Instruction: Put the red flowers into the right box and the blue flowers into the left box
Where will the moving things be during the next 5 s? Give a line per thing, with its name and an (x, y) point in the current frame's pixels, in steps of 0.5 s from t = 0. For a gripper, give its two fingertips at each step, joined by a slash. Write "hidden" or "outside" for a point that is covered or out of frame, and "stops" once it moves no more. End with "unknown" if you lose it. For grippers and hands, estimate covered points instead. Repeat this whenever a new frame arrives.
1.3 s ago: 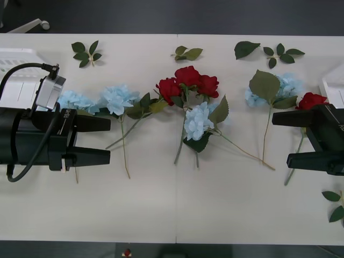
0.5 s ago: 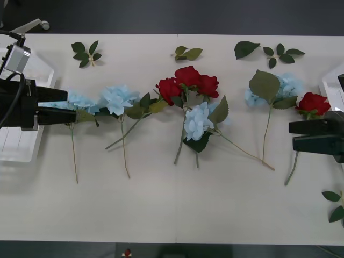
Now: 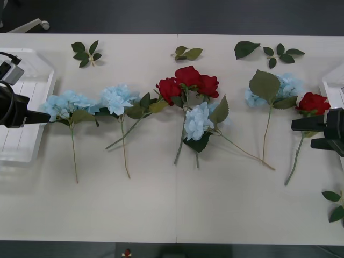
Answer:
blue hydrangea: (71, 117) (71, 116) (72, 114) (73, 112) (78, 112) (71, 101) (27, 60) hidden (3, 94) (6, 102) (6, 102)
red rose: (309, 121) (309, 121) (309, 121) (309, 121) (307, 121) (305, 121) (315, 117) (338, 99) hidden hidden hidden
robot's left gripper: (47, 117)/(29, 102) (68, 134)/(45, 122) (86, 135)/(63, 124) (86, 134)/(68, 125) (77, 129)/(76, 129) (69, 124)/(68, 123) (3, 76)/(3, 75) outside outside (2, 109)/outside (33, 84)/(7, 79)
robot's right gripper: (294, 126)/(311, 143) (322, 110)/outside (317, 107)/(338, 128) (301, 120)/(326, 135) (290, 117)/(309, 130) (300, 123)/(300, 123) (307, 120)/(307, 121) outside outside outside outside

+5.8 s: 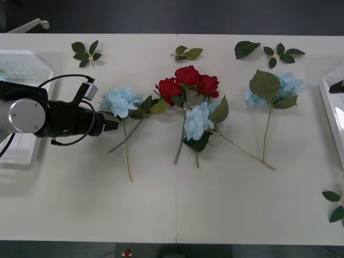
blue hydrangea: (121, 114) (121, 114) (121, 114) (121, 114) (121, 113) (124, 118) (121, 113) (110, 105) (81, 106) (85, 125) (90, 139)
blue hydrangea: (273, 99) (273, 99) (273, 99) (273, 99) (271, 101) (268, 97) (278, 67) (304, 54) (303, 57) (266, 69) (225, 77)
robot's left gripper: (117, 125)/(97, 117) (133, 127)/(113, 115) (134, 132)/(114, 118) (131, 131)/(112, 120) (125, 119)/(104, 109) (128, 125)/(113, 118) (121, 120)/(120, 120) (102, 110)/(102, 109) (65, 106)/(64, 106) (75, 110)/(59, 103) (118, 137)/(94, 124)
robot's right gripper: (332, 91)/outside (273, 116)/(300, 124) (255, 105)/(282, 113) (255, 107)/(282, 113) (263, 112)/(268, 113) (261, 109)/(261, 109) (273, 84)/(274, 84) (292, 75)/(292, 75) (285, 80)/(285, 79) (237, 96)/(237, 95) (206, 103)/(205, 102)

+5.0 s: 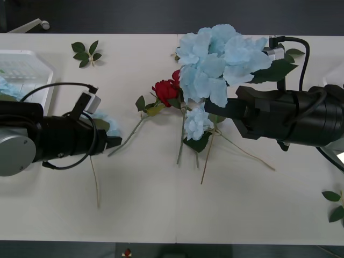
blue hydrangea: (225, 77) (220, 75) (213, 76) (210, 76) (210, 76) (210, 78) (148, 60) (73, 38) (14, 34) (6, 53) (10, 77)
robot's left gripper: (118, 137)/(94, 124) (108, 154)/(103, 131) (176, 173)/(169, 147) (217, 170)/(204, 147) (224, 155)/(219, 147) (220, 149)/(220, 149) (172, 126)/(172, 126) (84, 106)/(84, 106) outside outside outside
robot's right gripper: (206, 103)/(205, 102) (199, 99)/(199, 99) (192, 103)/(192, 102) (192, 102)/(192, 102) (192, 102)/(192, 102) (194, 103)/(192, 98) (195, 105)/(192, 91) (229, 126)/(234, 111) (263, 143)/(276, 124) (236, 144)/(251, 126) (219, 140)/(235, 123)

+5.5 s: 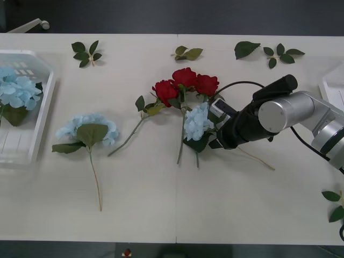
blue hydrangea: (211, 127) (214, 125) (223, 116) (234, 102) (240, 82) (218, 77) (196, 72) (172, 71) (172, 71) (172, 71) (133, 55)
robot's left gripper: outside (71, 143)/(49, 139) (93, 152)/(68, 143) (106, 148)/(79, 142) (115, 148)/(89, 144) (96, 130)/(74, 119) (106, 142)/(104, 122) (166, 165)/(165, 147) (202, 165)/(196, 149) (202, 153)/(201, 151) (201, 149)/(201, 149)
robot's right gripper: (210, 145)/(225, 128) (217, 137)/(218, 136) (230, 131)/(230, 131) (235, 118)/(235, 117) (237, 102)/(237, 102) (214, 94)/(214, 94) (186, 97)/(186, 97) (166, 94)/(166, 94) (166, 94)/(166, 94) (166, 94)/(166, 94) (163, 96)/(168, 91)

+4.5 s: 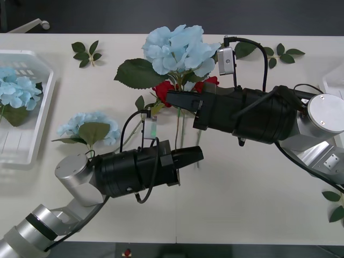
blue hydrangea: (172, 71) (133, 55) (95, 38) (77, 28) hidden hidden hidden hidden hidden hidden hidden
red rose: (204, 103) (204, 103) (204, 103) (204, 103) (204, 103) (204, 103) (204, 103) (204, 103) (205, 103) (207, 103) (219, 97)
robot's left gripper: (202, 153)/(201, 151) (201, 149)/(201, 149) (130, 114)/(130, 114) (25, 83)/(24, 83) outside outside outside outside (78, 130)/(55, 124) (91, 140)/(68, 134) (96, 148)/(72, 141)
robot's right gripper: (166, 94)/(166, 94) (163, 96)/(168, 91) (160, 100)/(170, 89) (178, 116)/(192, 109) (197, 111)/(219, 109) (193, 107)/(218, 111) (190, 105)/(215, 111) (190, 103)/(215, 109) (199, 105)/(211, 108) (205, 106)/(205, 106) (211, 102)/(211, 102)

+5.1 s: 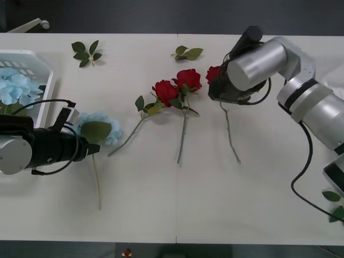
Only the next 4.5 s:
blue hydrangea: (91, 138) (92, 137) (90, 136) (83, 133) (75, 128) (78, 125) (83, 146) stops
red rose: (222, 95) (299, 68) hidden hidden (341, 98) stops
robot's left gripper: (98, 147)/(74, 141) (100, 140)/(77, 134) (93, 139)/(77, 134) (85, 137)/(85, 137) (73, 122)/(73, 122) (72, 120)/(69, 119) (82, 127)/(55, 118) (76, 154)/(52, 144) (81, 159)/(57, 146) (92, 164)/(69, 151)
robot's right gripper: (220, 98)/(220, 98) (303, 72)/(303, 72) outside outside outside (271, 89)/(301, 96) (200, 103)/(228, 108) (184, 101)/(211, 105) (175, 105)/(201, 107) (178, 105)/(192, 107)

